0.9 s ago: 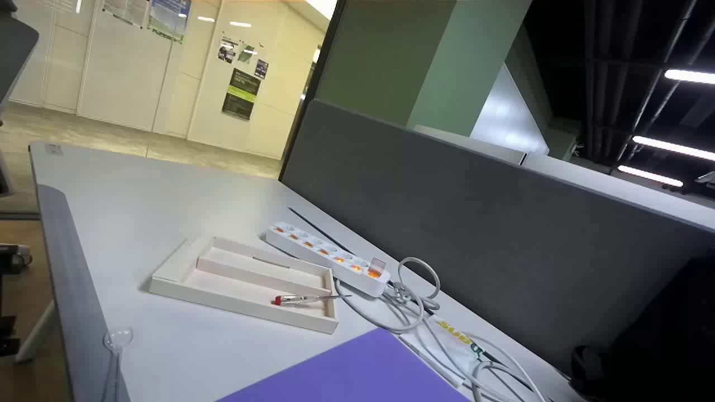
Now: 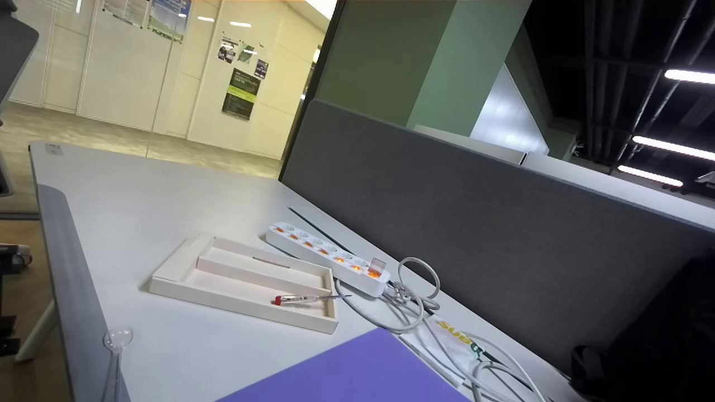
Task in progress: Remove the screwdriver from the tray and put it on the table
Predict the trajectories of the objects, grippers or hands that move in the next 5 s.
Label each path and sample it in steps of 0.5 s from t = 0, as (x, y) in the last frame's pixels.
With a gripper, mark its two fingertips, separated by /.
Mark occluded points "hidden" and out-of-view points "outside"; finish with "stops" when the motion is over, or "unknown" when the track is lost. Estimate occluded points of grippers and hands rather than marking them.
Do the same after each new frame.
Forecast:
gripper: outside (565, 92)/(455, 47) (466, 192)/(385, 160) (376, 249)/(307, 220) (366, 253)/(297, 223) (359, 273)/(299, 246) (341, 309)/(291, 283) (330, 305)/(288, 282) (323, 295)/(286, 272) (319, 303)/(283, 279) (318, 310)/(287, 289)

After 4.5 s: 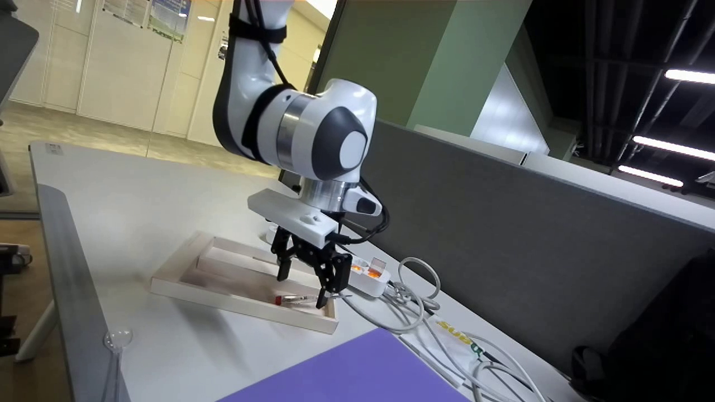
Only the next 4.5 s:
clear screwdriver with red cap: (305, 299) (310, 298) (315, 297) (338, 294) (380, 307) (369, 359) (339, 379) stops
gripper: (320, 304)/(283, 279) (318, 311)/(287, 290) (310, 307)/(298, 299) (341, 292)/(334, 287) (397, 310)/(388, 305) (383, 375)/(374, 367) (342, 388)/(335, 379) (342, 380)/(332, 366) (355, 389)/(327, 353) unknown

